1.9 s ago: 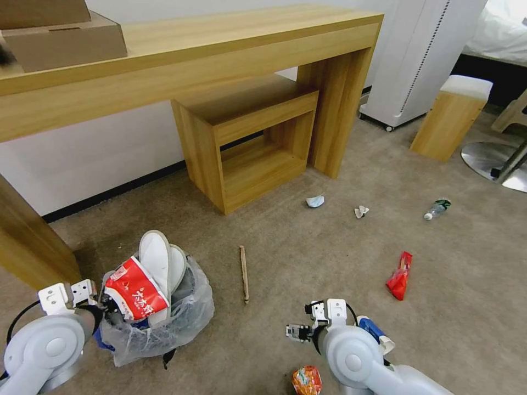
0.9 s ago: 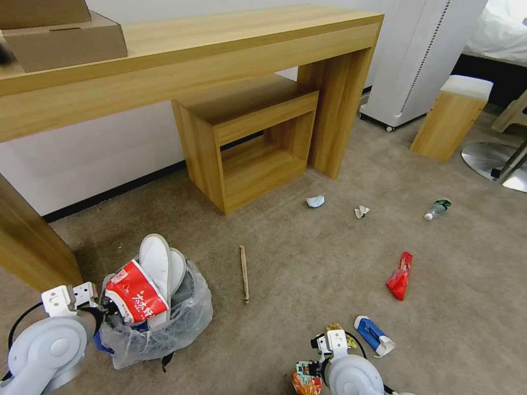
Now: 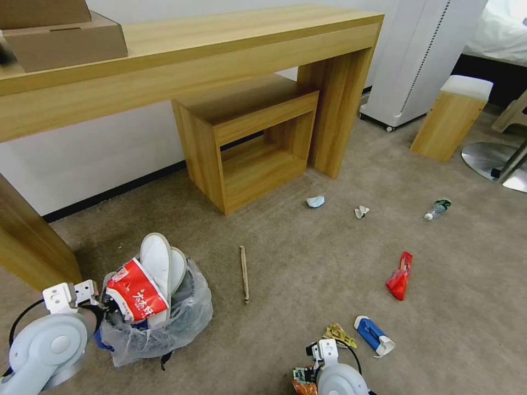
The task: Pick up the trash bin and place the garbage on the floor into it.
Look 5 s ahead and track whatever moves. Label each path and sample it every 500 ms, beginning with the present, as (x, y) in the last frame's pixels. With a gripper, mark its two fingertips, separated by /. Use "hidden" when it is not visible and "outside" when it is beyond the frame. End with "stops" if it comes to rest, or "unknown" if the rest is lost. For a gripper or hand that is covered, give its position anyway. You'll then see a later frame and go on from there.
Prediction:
crushed orange can: (307, 382) (307, 382) (307, 382) (311, 383) (312, 384) (313, 384) (315, 384) (312, 369) (310, 352) (308, 342) (309, 344)
wooden stick: (245, 274) (245, 274) (245, 274) (245, 274) (245, 274) (245, 274) (245, 274) (245, 266) (245, 256) (245, 250) (245, 251)
robot's left gripper: (113, 303)/(113, 302) (113, 303)/(113, 303) (115, 304)/(115, 304) (115, 303)/(116, 303) (117, 303)/(117, 303) (117, 301)/(117, 301) (117, 295)/(117, 295) (115, 290)/(116, 290) (115, 292)/(115, 292) (113, 293)/(113, 293) (112, 296)/(113, 296)
robot's right gripper: (331, 367)/(298, 370) (324, 370)/(291, 372) (322, 372)/(290, 374) (320, 368)/(297, 370) (310, 357)/(304, 358) (289, 266)/(287, 267) (313, 222)/(293, 229) (325, 223)/(294, 231) (321, 229)/(291, 237) (327, 249)/(297, 254) (315, 325)/(286, 324)

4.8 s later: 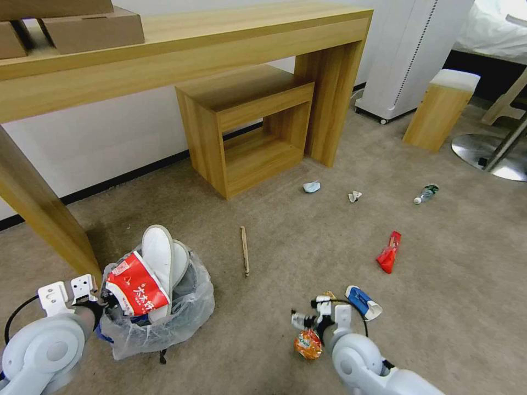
robot's right gripper: (321, 313)/(291, 313) (318, 343)/(287, 341) (318, 345)/(287, 342) (319, 348)/(289, 345) (320, 348)/(290, 345) (324, 348)/(293, 347) (326, 346)/(296, 344) (323, 340)/(300, 339) (318, 329)/(311, 328) (309, 324)/(304, 324) (322, 338)/(299, 338)

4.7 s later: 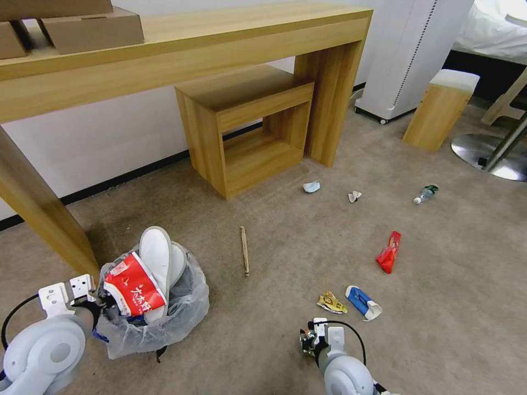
trash bin with plastic liner: (153, 301) (153, 303) (153, 305) (154, 304) (153, 303) (152, 300) (155, 302) (158, 304) (171, 300) stops
crushed orange can: (314, 343) (314, 343) (314, 343) (314, 343) (313, 342) (319, 339) (285, 296) (251, 252) (196, 246) (183, 253) (181, 263)
robot's left gripper: (110, 293)/(110, 293) (110, 298)/(110, 298) (110, 298)/(111, 298) (112, 296)/(112, 296) (111, 295)/(111, 295) (111, 292)/(111, 292) (111, 293)/(111, 293) (114, 299)/(114, 299) (128, 293)/(128, 293) stops
robot's right gripper: (313, 331)/(301, 331) (327, 344)/(298, 343) (329, 345)/(299, 344) (328, 346)/(298, 345) (330, 343)/(303, 342) (323, 335)/(312, 335) (306, 305)/(301, 305) (250, 246)/(245, 249) (190, 246)/(185, 250) (181, 255)/(177, 258) (179, 265)/(174, 269)

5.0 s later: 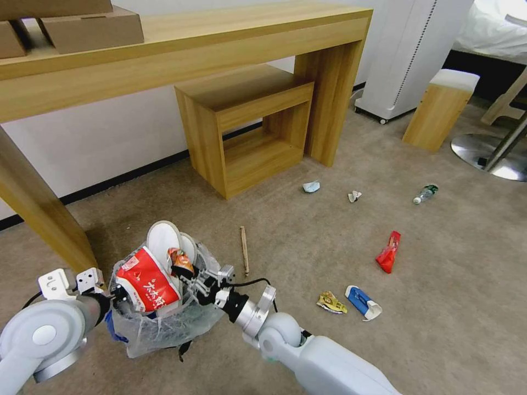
crushed orange can: (181, 263) (181, 273) (180, 275) (188, 278) (190, 279) (188, 281) (193, 279) (199, 279) stops
wooden stick: (245, 251) (245, 251) (245, 251) (245, 251) (245, 251) (245, 251) (245, 251) (245, 251) (245, 252) (245, 260) (245, 275)
robot's left gripper: (124, 293)/(124, 292) (125, 295)/(126, 295) (125, 294)/(125, 294) (124, 293)/(124, 293) (124, 296)/(124, 296) (121, 297)/(121, 297) (125, 292)/(125, 292) (133, 287)/(133, 287) stops
robot's right gripper: (179, 265)/(174, 269) (175, 278)/(171, 282) (180, 276)/(173, 280) (189, 270)/(169, 284) (191, 259)/(165, 277) (209, 216)/(183, 231) (294, 200)/(267, 203) (331, 216)/(302, 215) (327, 224)/(298, 225) (318, 224)/(289, 226) (312, 222)/(283, 226)

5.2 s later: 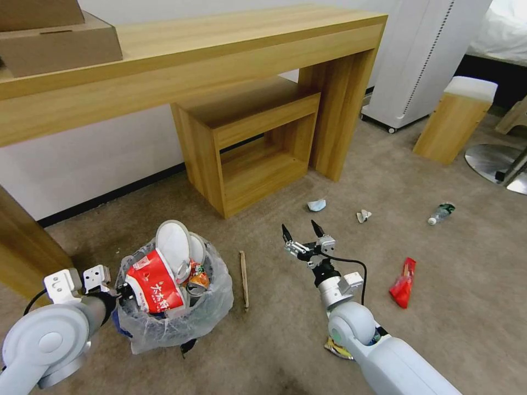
trash bin with plastic liner: (175, 295) (170, 292) (167, 292) (165, 295) (163, 298) (161, 297) (162, 299) (163, 301) stops
crushed orange can: (197, 279) (193, 275) (190, 276) (188, 278) (186, 280) (185, 280) (186, 282) (187, 283) stops
robot's left gripper: (131, 287)/(131, 287) (129, 286)/(129, 286) (122, 283)/(122, 283) (121, 288)/(122, 288) (120, 292)/(120, 292) (118, 291)/(118, 291) (118, 292)/(118, 292) (120, 295)/(121, 295) stops
robot's right gripper: (312, 222)/(283, 226) (313, 221)/(284, 227) (312, 225)/(284, 224) (279, 245)/(253, 242) (271, 261)/(245, 261) (266, 277)/(240, 280) (266, 282)/(241, 286) (268, 285)/(243, 290) (263, 289)/(239, 294) (260, 292)/(240, 297) (254, 294)/(246, 296)

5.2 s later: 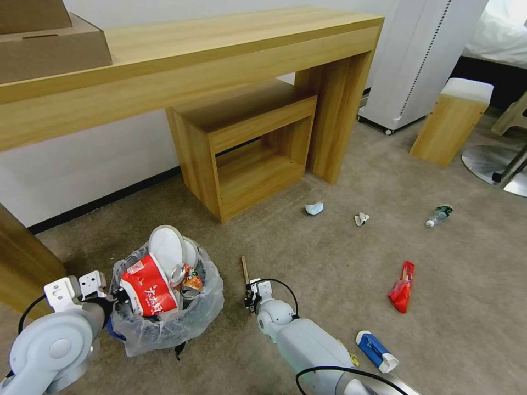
trash bin with plastic liner: (167, 299) (166, 300) (168, 302) (169, 302) (167, 302) (165, 305) (166, 307) (167, 308) (170, 307) (174, 307) (175, 307)
crushed orange can: (191, 282) (190, 284) (191, 285) (190, 284) (190, 283) (187, 287) (188, 291) (189, 291) (191, 291) (194, 292) (196, 293)
wooden stick: (248, 285) (256, 265) (214, 231) (170, 227) (157, 259) (156, 269) (157, 274) (157, 274) (161, 280) stops
robot's left gripper: (124, 291)/(124, 291) (124, 292)/(124, 292) (126, 294)/(126, 294) (124, 298)/(124, 298) (124, 298)/(124, 298) (124, 299)/(124, 298) (125, 300)/(125, 300) (126, 300)/(126, 300) (127, 302)/(127, 302) (126, 304)/(126, 303) (133, 301)/(133, 301)
robot's right gripper: (252, 295)/(248, 296) (260, 280)/(260, 280) (216, 223)/(216, 223) (168, 248)/(167, 248) (166, 273)/(166, 273) (163, 285)/(163, 285) (166, 291)/(166, 291) (167, 289)/(164, 291) (171, 277)/(153, 293) (182, 232)/(154, 249) (259, 201)/(230, 202)

